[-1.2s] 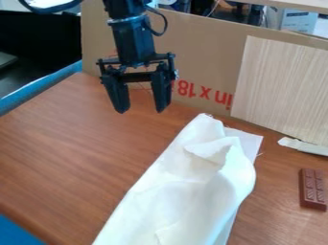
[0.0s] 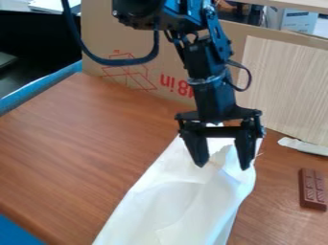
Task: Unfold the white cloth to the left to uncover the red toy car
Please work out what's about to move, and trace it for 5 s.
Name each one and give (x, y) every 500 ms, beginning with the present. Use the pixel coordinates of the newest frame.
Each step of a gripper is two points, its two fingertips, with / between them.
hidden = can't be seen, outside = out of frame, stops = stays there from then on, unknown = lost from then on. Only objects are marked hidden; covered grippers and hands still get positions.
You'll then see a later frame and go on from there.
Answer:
white cloth: (186, 191) (186, 191) (186, 191) (186, 191) (186, 191) (186, 191) (186, 191) (186, 191) (185, 191) (179, 188) (171, 183)
black robot gripper: (201, 166)/(244, 169) (206, 178)/(249, 183) (207, 181)/(231, 181) (170, 153)/(184, 152) (142, 137)/(158, 135) (161, 150)/(191, 150) (197, 171)/(239, 177) (211, 180)/(246, 190) (197, 165)/(215, 173) (150, 144)/(160, 148) (98, 134)/(105, 137)

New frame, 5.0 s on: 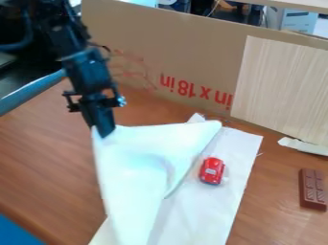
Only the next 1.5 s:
white cloth: (171, 183) (148, 171) (141, 172) (135, 173)
black robot gripper: (98, 134)/(105, 137) (67, 99)/(74, 101) (47, 99)/(56, 99) (31, 98)/(42, 97)

